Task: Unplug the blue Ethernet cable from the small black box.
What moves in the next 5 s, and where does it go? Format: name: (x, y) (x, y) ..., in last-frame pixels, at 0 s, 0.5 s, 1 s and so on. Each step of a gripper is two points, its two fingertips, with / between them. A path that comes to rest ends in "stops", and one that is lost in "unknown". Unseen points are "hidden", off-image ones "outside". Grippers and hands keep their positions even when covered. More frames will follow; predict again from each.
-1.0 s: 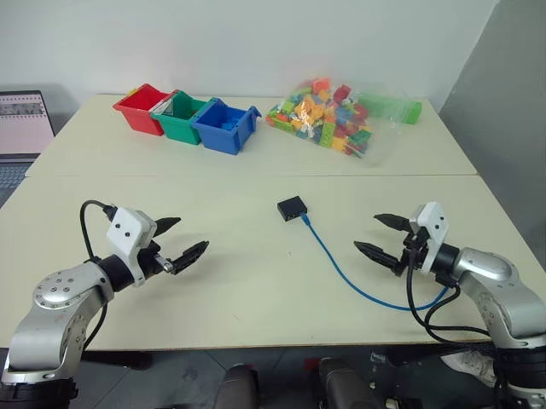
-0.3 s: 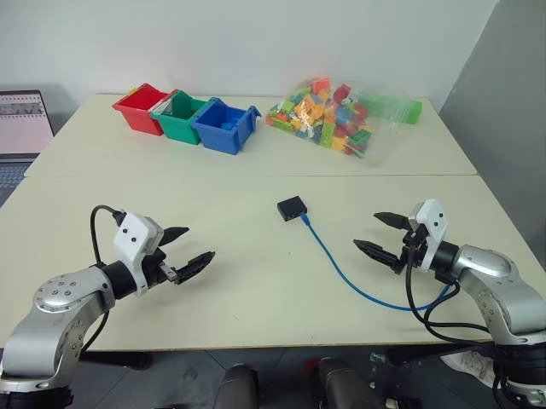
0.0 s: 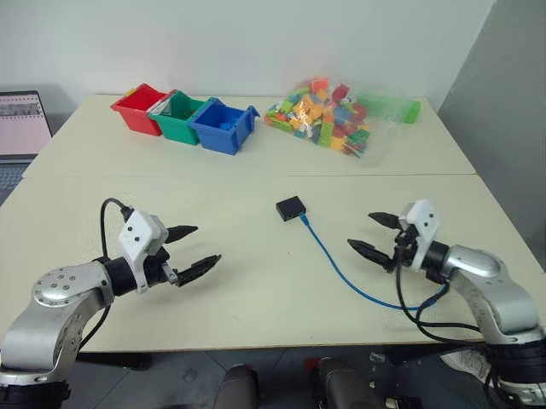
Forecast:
small black box: (292, 209) (292, 209) (292, 209) (270, 225) (249, 242) (248, 238) (248, 244) (245, 256) stops
blue Ethernet cable: (377, 300) (377, 300) (377, 300) (377, 290) (376, 280) (376, 279) (378, 281) (377, 288) stops
left gripper: (198, 228)/(222, 255) (213, 237)/(229, 269) (213, 239)/(227, 272) (229, 234)/(238, 260) (244, 229)/(250, 248) (245, 236)/(251, 246) (246, 242)/(251, 251) (243, 254)/(247, 264) stops
right gripper: (368, 215)/(347, 239) (326, 205)/(300, 223) (310, 212)/(296, 221) (290, 219)/(283, 227) (270, 225)/(270, 233) (270, 221)/(270, 230) (274, 229)/(276, 250) (279, 237)/(276, 256) (264, 239)/(260, 255) (267, 241)/(263, 256) (268, 242)/(264, 253)

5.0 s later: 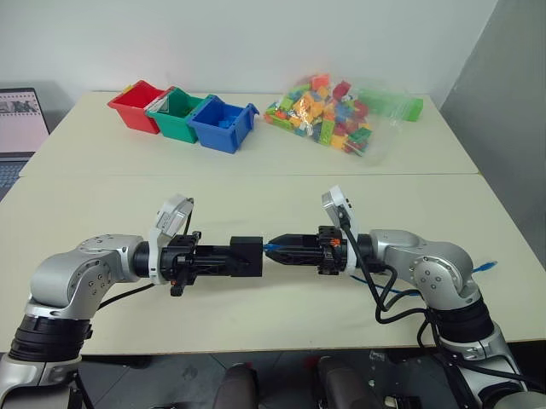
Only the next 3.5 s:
small black box: (247, 256) (241, 247) (234, 236) (227, 225) (210, 210) (189, 199) (181, 194) (181, 194)
blue Ethernet cable: (379, 286) (398, 280) (421, 276) (444, 271) stops
left gripper: (245, 254)/(249, 264) (240, 245)/(244, 255) (233, 235)/(239, 243) (227, 224)/(233, 232) (206, 210)/(216, 218) (181, 201)/(196, 209) (155, 201)/(184, 213) (141, 207)/(177, 223)
right gripper: (268, 242)/(264, 253) (293, 229)/(290, 236) (325, 211)/(321, 216) (357, 192)/(352, 196) (338, 194)/(331, 205) (314, 196)/(306, 216) (310, 199)/(303, 221) (322, 202)/(314, 223)

